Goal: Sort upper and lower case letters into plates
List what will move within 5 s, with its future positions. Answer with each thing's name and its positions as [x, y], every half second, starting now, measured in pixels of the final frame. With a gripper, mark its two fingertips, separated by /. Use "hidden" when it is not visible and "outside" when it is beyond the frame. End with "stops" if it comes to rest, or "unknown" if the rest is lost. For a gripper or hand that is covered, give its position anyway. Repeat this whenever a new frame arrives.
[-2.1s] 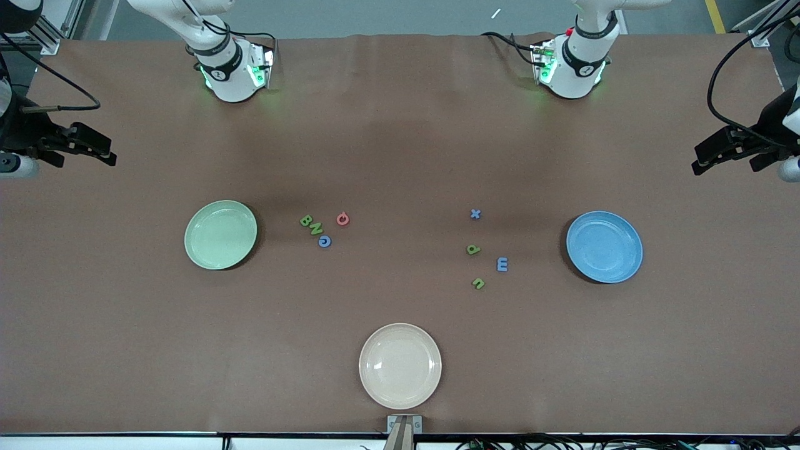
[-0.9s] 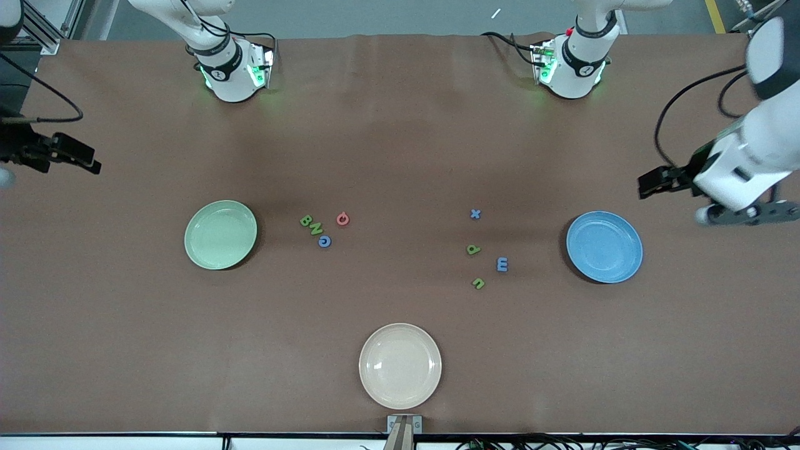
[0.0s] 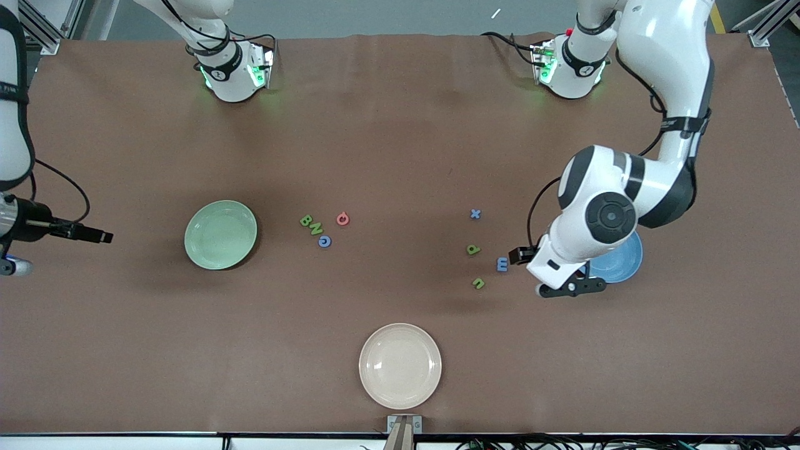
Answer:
robot's left gripper: [520, 261]/[557, 257] [497, 273]/[533, 270] [488, 266]/[521, 263] [490, 266]/[520, 264] [493, 265]/[515, 263] [495, 268]/[509, 267] [497, 269]/[506, 269] [521, 265]/[531, 265] [581, 243]/[591, 244] [614, 240]/[624, 241] [615, 246]/[624, 247]
robot's right gripper: [80, 231]/[111, 238] [128, 246]/[154, 250] [158, 242]/[179, 242] [176, 241]/[191, 239] [187, 237]/[200, 236] [198, 235]/[205, 233] [201, 234]/[202, 233] [199, 238]/[200, 238] [197, 238]/[199, 238] [180, 235]/[187, 234] [158, 233]/[184, 236]

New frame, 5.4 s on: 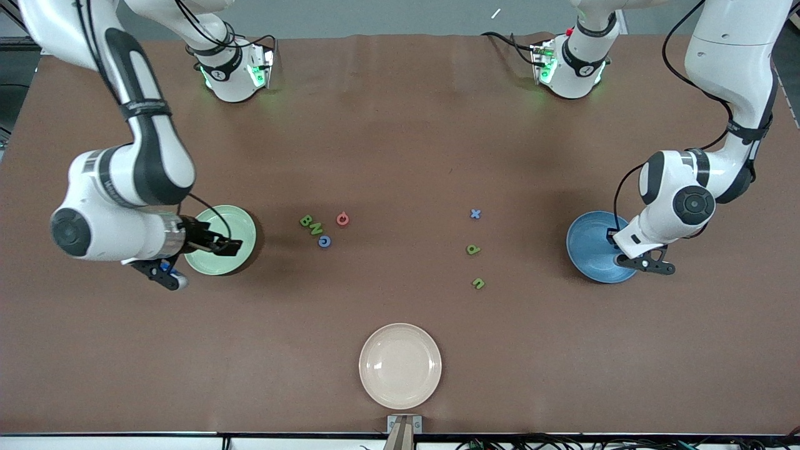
blue letter G: [325, 241] [325, 241] [325, 241] [325, 241] hidden hidden hidden hidden hidden [304, 251] hidden
robot's left gripper: [617, 246]/[627, 248] [599, 249]/[628, 255] [555, 264]/[590, 259] [498, 289]/[525, 269] [478, 296]/[501, 273] [471, 294]/[493, 272] [471, 290]/[488, 275] [474, 288]/[484, 279] [476, 289]/[483, 283] [504, 280]/[511, 274] [562, 248]/[572, 245]
robot's right gripper: [211, 227]/[240, 244] [278, 227]/[308, 239] [321, 228]/[349, 231] [312, 238]/[339, 239] [317, 242]/[340, 243] [322, 244]/[335, 245] [286, 250]/[298, 251] [243, 250]/[244, 250] [251, 252]/[264, 253] [273, 253]/[305, 259] [287, 250]/[314, 255]

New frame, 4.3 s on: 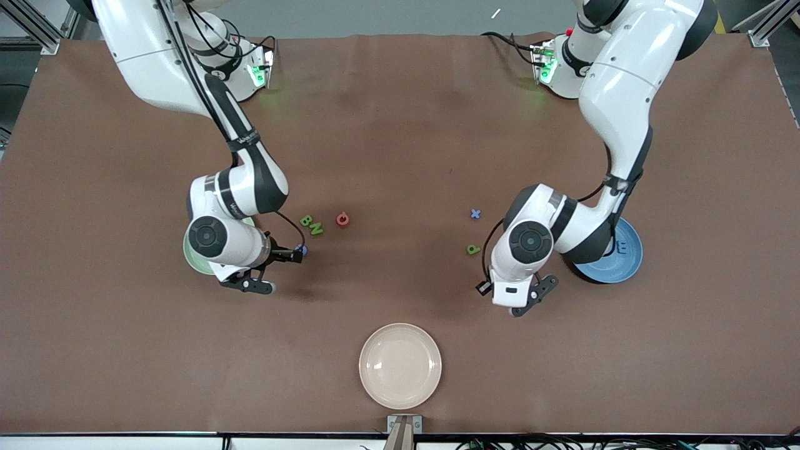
robot's left gripper: [490, 284]/[498, 278] [546, 258]/[555, 254] [590, 238]/[600, 237] [603, 237]/[613, 238] [601, 236]/[611, 237] [597, 236]/[618, 239] [575, 238]/[610, 243] [509, 250]/[542, 246] [465, 259]/[496, 250] [462, 258]/[492, 250] [465, 257]/[489, 251]
robot's right gripper: [267, 253]/[295, 258] [285, 251]/[315, 257] [293, 251]/[310, 254] [296, 251]/[307, 253] [252, 246]/[264, 248] [211, 246]/[222, 247] [215, 245]/[226, 245] [215, 244]/[226, 244] [217, 243]/[229, 244] [203, 241]/[233, 241] [239, 233]/[270, 245]

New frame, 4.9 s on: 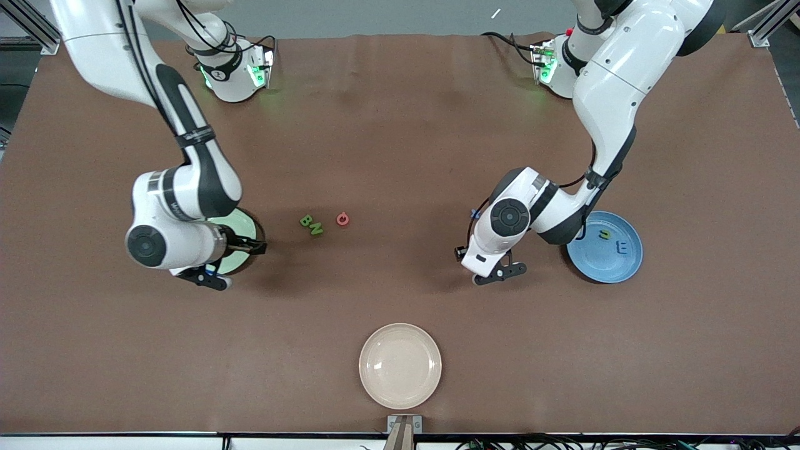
robot's left gripper: [465, 257]/[489, 251] [464, 256]/[486, 250] [464, 255]/[484, 250] [465, 253]/[481, 249] [466, 253]/[478, 250] [488, 255]/[501, 251] [547, 245]/[560, 243] [589, 238]/[603, 237] stops
robot's right gripper: [230, 235]/[262, 244] [256, 235]/[284, 254] [247, 236]/[274, 256] [242, 216]/[268, 237] [265, 210]/[289, 229] [285, 205]/[309, 221] [287, 213]/[309, 228] [283, 214]/[305, 230] [295, 209]/[316, 226] [301, 214]/[314, 224] [302, 215]/[310, 221]

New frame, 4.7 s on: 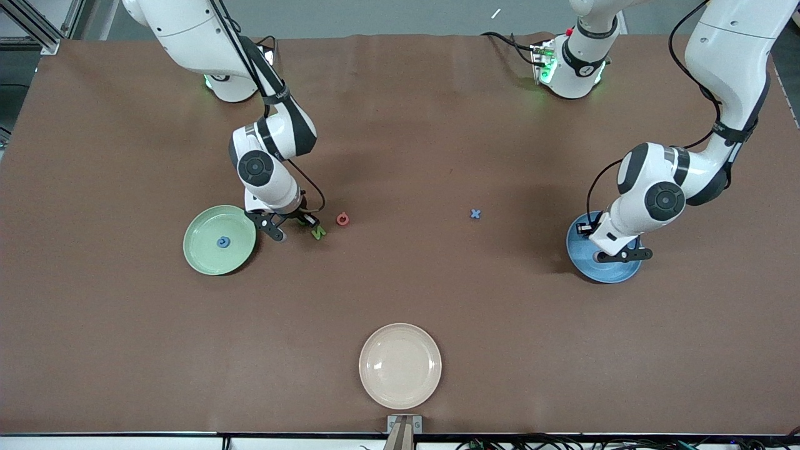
green letter B: [306, 221] hidden hidden hidden hidden hidden hidden hidden [232, 233] stops
robot's left gripper: [584, 234]/[597, 233] [578, 238]/[603, 236] [529, 233]/[564, 233] [481, 223]/[514, 225] [463, 219]/[494, 221] [463, 217]/[488, 219] [466, 216]/[483, 217] [472, 217]/[480, 217] [493, 229]/[501, 229] [546, 257]/[555, 257] [584, 263]/[594, 263]
robot's right gripper: [303, 215]/[310, 222] [297, 215]/[304, 221] [265, 223]/[273, 228] [220, 226]/[228, 231] [224, 227]/[231, 232] [226, 225]/[237, 232] [203, 220]/[231, 238] [242, 222]/[266, 246] [300, 222]/[317, 249] [310, 218]/[328, 243] [308, 222]/[327, 245]

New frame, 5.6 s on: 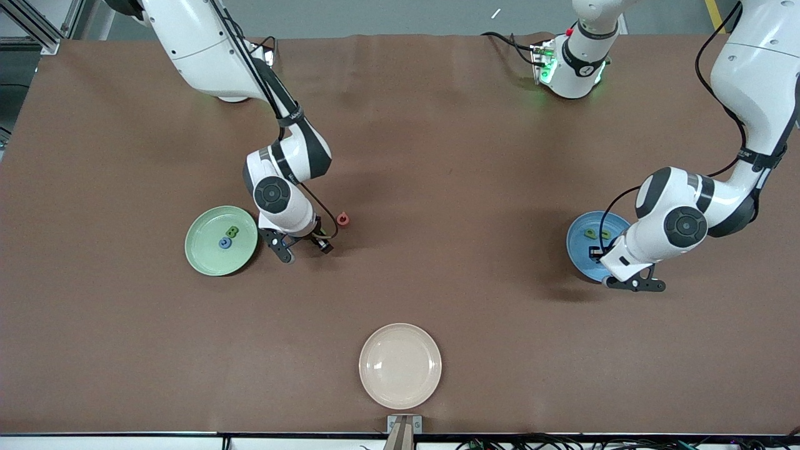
green letter N: hidden hidden [288, 231] [247, 230] [219, 229] [217, 231] [215, 231] hidden hidden hidden [215, 231]
robot's left gripper: [599, 261]/[608, 261] [600, 259]/[609, 259] [599, 258]/[612, 260] [601, 263]/[636, 265] [604, 264]/[640, 266] [606, 267]/[642, 269] [600, 263]/[635, 266] [590, 262]/[626, 264] [601, 260]/[637, 262] [611, 253]/[650, 255] [611, 252]/[650, 254]
robot's right gripper: [313, 229]/[327, 245] [315, 232]/[322, 241] [289, 227]/[297, 235] [225, 228]/[235, 236] [209, 229]/[218, 236] [209, 232]/[219, 238] [201, 227]/[219, 238] [196, 220]/[223, 239] [264, 212]/[287, 236] [321, 203]/[338, 230] [329, 207]/[345, 233]

